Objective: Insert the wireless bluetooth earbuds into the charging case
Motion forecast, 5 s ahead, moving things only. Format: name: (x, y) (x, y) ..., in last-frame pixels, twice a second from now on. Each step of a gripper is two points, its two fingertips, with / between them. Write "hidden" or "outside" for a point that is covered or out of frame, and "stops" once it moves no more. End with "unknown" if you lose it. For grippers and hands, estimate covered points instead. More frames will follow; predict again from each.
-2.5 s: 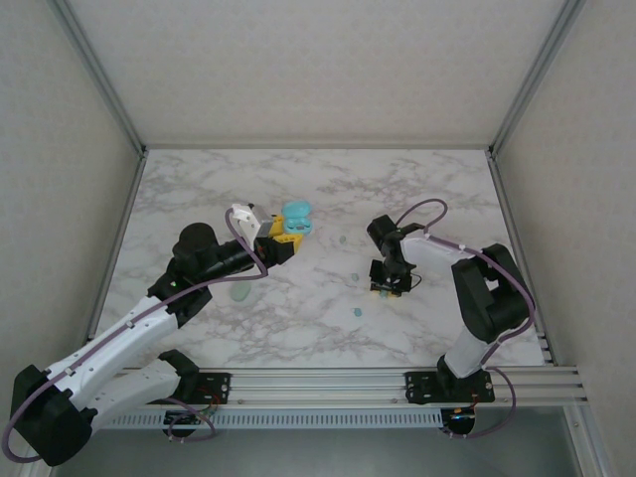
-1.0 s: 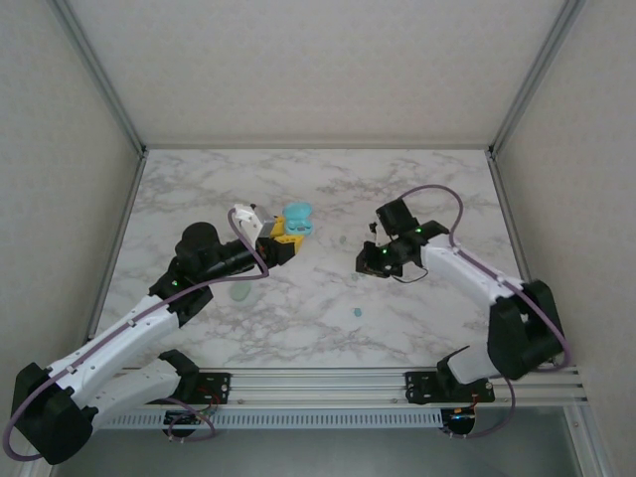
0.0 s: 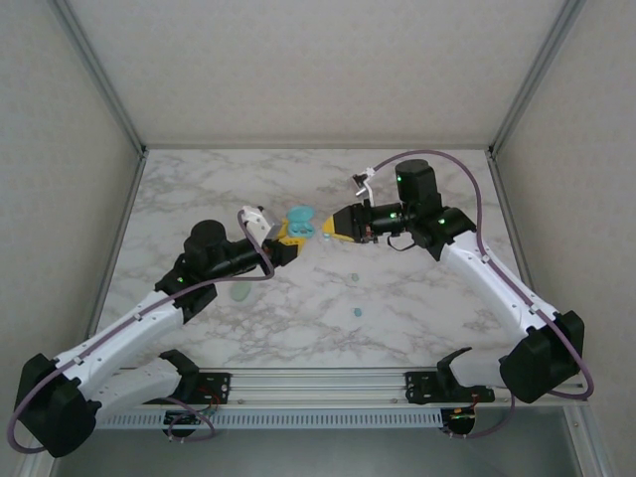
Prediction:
blue earbud: (326, 236) (322, 221) (319, 219) stops
robot's right gripper: (323, 231)/(325, 232) (320, 215)/(321, 218) (317, 210)/(319, 214) (317, 217)/(319, 219) (315, 217)/(317, 219) (315, 218)/(317, 219) (315, 217)/(318, 218) (316, 216)/(323, 217) stops

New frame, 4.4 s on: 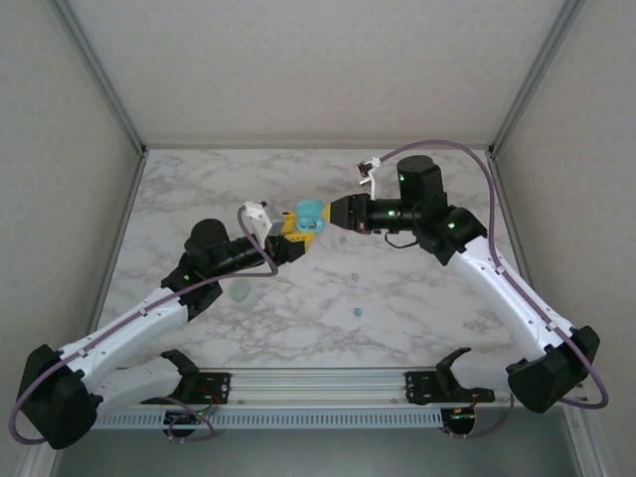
blue charging case: (310, 217) (309, 217) (305, 215) (299, 212) stops
blue earbud: (317, 224) (316, 222) (311, 220) (306, 218) stops
blue earbud: (358, 312) (358, 312) (358, 312) (354, 312) (346, 312) (338, 311) (332, 312) (331, 313) (347, 310) (360, 310) (368, 311)
robot's left gripper: (304, 220)/(311, 231) (305, 221)/(311, 231) (300, 217)/(307, 227) (291, 215)/(299, 225) stops
robot's right gripper: (321, 216)/(326, 218) (318, 216)/(322, 217) (362, 233)/(372, 234) (361, 304)/(374, 307) (347, 310)/(360, 313) (337, 315)/(349, 318) (326, 299)/(339, 301) (321, 312)/(333, 311) (337, 309)/(342, 309) (369, 307)/(375, 309) (364, 304)/(377, 307)

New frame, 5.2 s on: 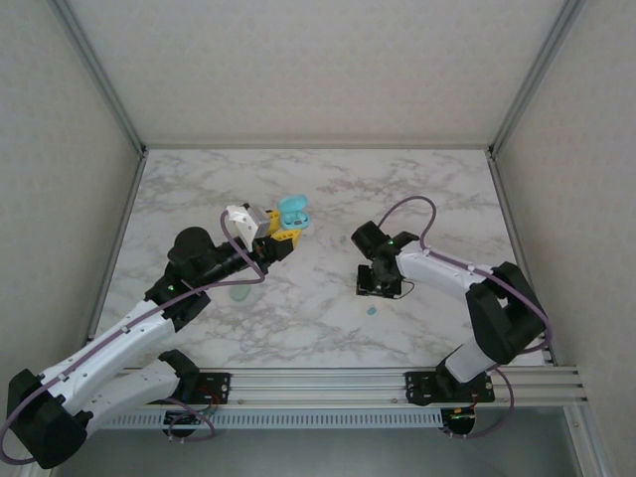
blue charging case: (294, 212) (294, 212) (294, 212) (294, 212) (295, 213) (296, 213) (296, 213) (297, 213) (301, 214) (307, 217) (311, 219)
blue earbud: (372, 311) (372, 312) (373, 314) (371, 312) (371, 312) (370, 309) (368, 304) (367, 298) hidden hidden hidden
robot's left gripper: (288, 216)/(296, 226) (288, 216)/(296, 226) (288, 216)/(296, 226) (288, 216)/(296, 226) (289, 216)/(297, 226) (289, 216)/(297, 226) (290, 217)/(298, 227) (291, 217)/(299, 227) (300, 221)/(308, 230) (306, 223)/(313, 232) (307, 223)/(314, 232)
robot's right gripper: (362, 294)/(375, 295) (370, 304)/(381, 303) (377, 308)/(387, 307) (379, 309)/(390, 309) (364, 305)/(376, 305) (364, 311)/(375, 311) (366, 312)/(375, 311) (364, 305)/(370, 305) (335, 237)/(340, 239) (312, 220)/(316, 222) (304, 219)/(308, 220)

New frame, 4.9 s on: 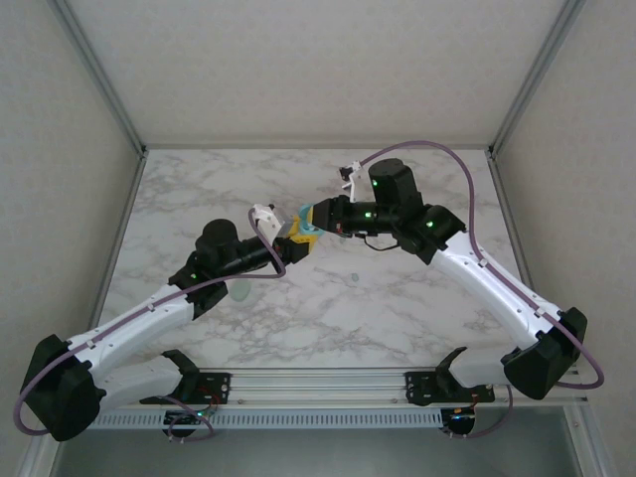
robot's left gripper: (306, 223)/(313, 233) (308, 223)/(315, 233) (308, 223)/(315, 232) (308, 223)/(315, 233) (308, 221)/(315, 231) (307, 221)/(314, 231) (306, 222)/(313, 232) (307, 218)/(314, 228) (308, 213)/(315, 223) (309, 211)/(316, 221) (298, 209)/(318, 234)
robot's right gripper: (306, 219)/(310, 221) (301, 218)/(305, 220) (299, 219)/(305, 221) (301, 219)/(308, 222) (304, 218)/(313, 221) (319, 198)/(330, 201) (307, 193)/(321, 198) (316, 212)/(329, 219) (311, 211)/(315, 222) (312, 211)/(314, 217) (319, 216)/(322, 222)

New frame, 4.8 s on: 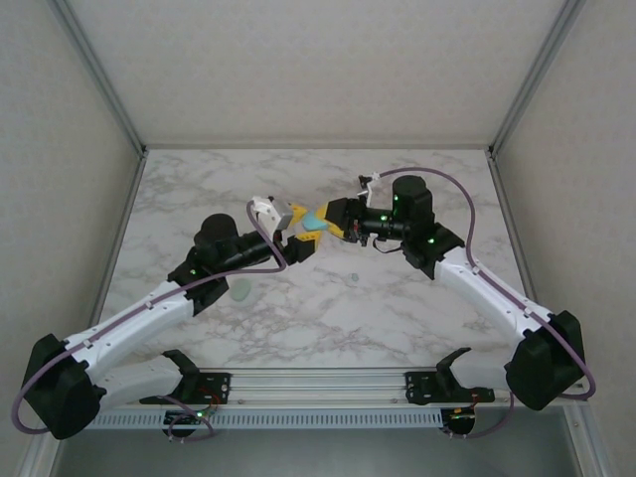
blue charging case: (314, 222) (331, 220) (340, 214) (341, 217) (344, 220) stops
robot's left gripper: (305, 211)/(319, 230) (268, 203)/(300, 228) (256, 212)/(290, 232) (253, 210)/(288, 228) (252, 214)/(287, 230) (235, 227)/(271, 231) (216, 271)/(245, 268) (225, 287)/(250, 288) (232, 293)/(249, 294) (238, 292)/(250, 294) (274, 250)/(283, 259)
robot's right gripper: (316, 217)/(319, 222) (332, 213)/(336, 218) (339, 207)/(344, 212) (339, 212)/(344, 217) (341, 213)/(352, 220) (349, 207)/(364, 213) (358, 214)/(374, 222) (359, 225)/(375, 233) (360, 229)/(377, 238) (361, 233)/(378, 242) (362, 226)/(374, 235)

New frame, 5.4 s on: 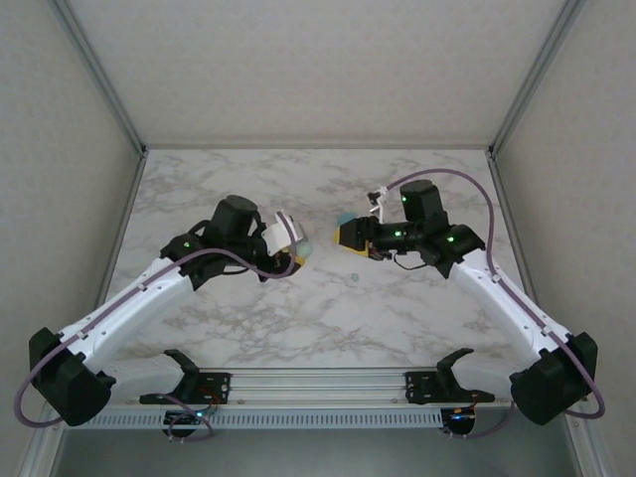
mint green charging case: (303, 249) (304, 252) (306, 253) (307, 254) (308, 256) (312, 231) (315, 204) (309, 197) (311, 202) (313, 208) (316, 214)
robot's left gripper: (295, 247)/(300, 259) (298, 249)/(303, 262) (299, 250)/(303, 263) (299, 251)/(303, 264) (299, 253)/(303, 266) (281, 227)/(293, 250) (286, 200)/(299, 218) (303, 190)/(311, 208) (305, 190)/(311, 204) (309, 198)/(314, 210) (312, 210)/(316, 222)
robot's right gripper: (333, 240)/(343, 247) (310, 248)/(320, 253) (305, 248)/(315, 253) (304, 249)/(311, 253) (306, 253)/(311, 255) (316, 237)/(319, 240) (325, 202)/(324, 207) (319, 196)/(318, 202) (318, 194)/(316, 200) (317, 198)/(316, 207) (317, 213)/(320, 222)

